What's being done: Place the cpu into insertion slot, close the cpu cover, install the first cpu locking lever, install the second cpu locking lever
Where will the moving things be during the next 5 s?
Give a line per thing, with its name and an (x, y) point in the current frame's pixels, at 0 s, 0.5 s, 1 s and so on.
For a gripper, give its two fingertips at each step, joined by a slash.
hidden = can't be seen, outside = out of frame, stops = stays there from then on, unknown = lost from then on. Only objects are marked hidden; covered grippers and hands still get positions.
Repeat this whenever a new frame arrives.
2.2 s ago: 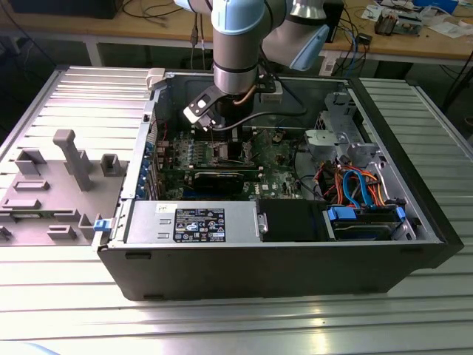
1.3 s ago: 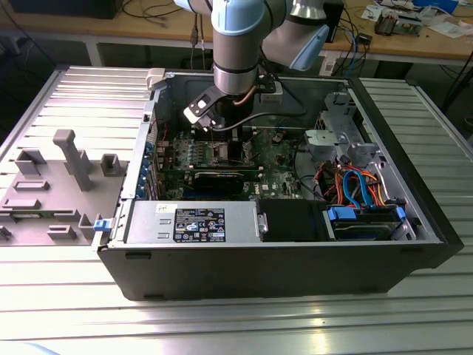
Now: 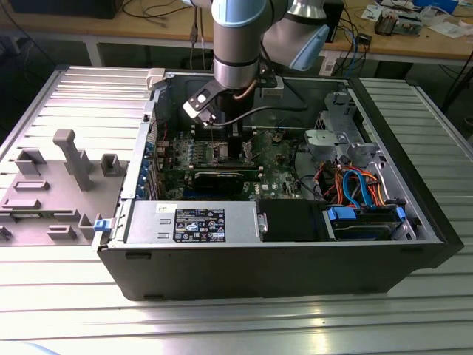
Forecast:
gripper: (233, 159)/(232, 141) (233, 156)/(232, 139) (232, 154)/(232, 142) (232, 152)/(232, 145) (232, 149)/(232, 149) (232, 149)/(232, 149) (232, 149)/(232, 149) (232, 149)/(232, 149) (233, 146)/(233, 146) stops

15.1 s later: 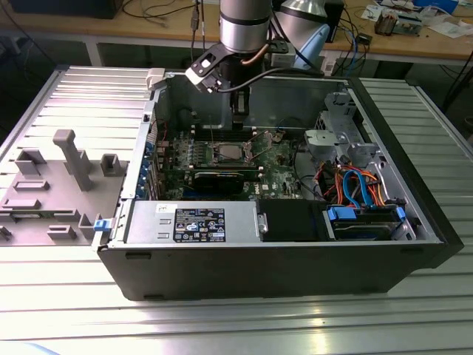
gripper: (237, 129)/(237, 129) (237, 129)/(237, 129) (238, 129)/(238, 129) (239, 129)/(239, 129) (239, 127)/(239, 127) (239, 127)/(239, 127) (239, 127)/(239, 127) (240, 127)/(240, 127) (240, 127)/(240, 127) (242, 127)/(242, 127) (248, 127)/(248, 127)

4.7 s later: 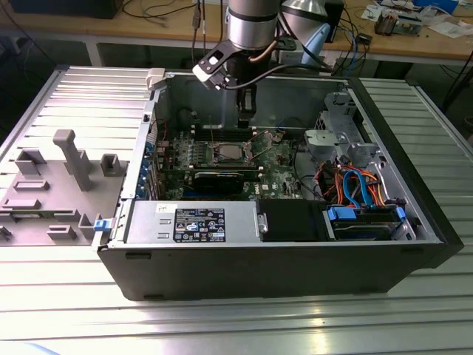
gripper: (244, 127)/(244, 127) (252, 127)/(252, 127) (256, 128)/(256, 128) (256, 128)/(256, 128) (256, 128)/(256, 128) (256, 128)/(256, 128) (257, 128)/(257, 128) (261, 128)/(261, 128) (266, 128)/(266, 128) (269, 128)/(269, 128) (270, 128)/(270, 128)

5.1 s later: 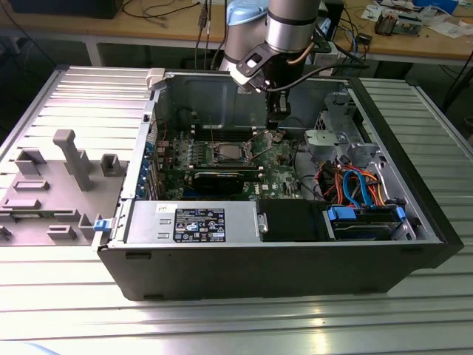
gripper: (271, 128)/(271, 128) (271, 128)/(271, 128) (272, 128)/(272, 128) (272, 128)/(272, 128) (274, 128)/(274, 128) (275, 128)/(275, 128) (275, 128)/(275, 128) (275, 128)/(275, 128) (279, 128)/(279, 128) (283, 129)/(283, 129) (281, 133)/(281, 133)

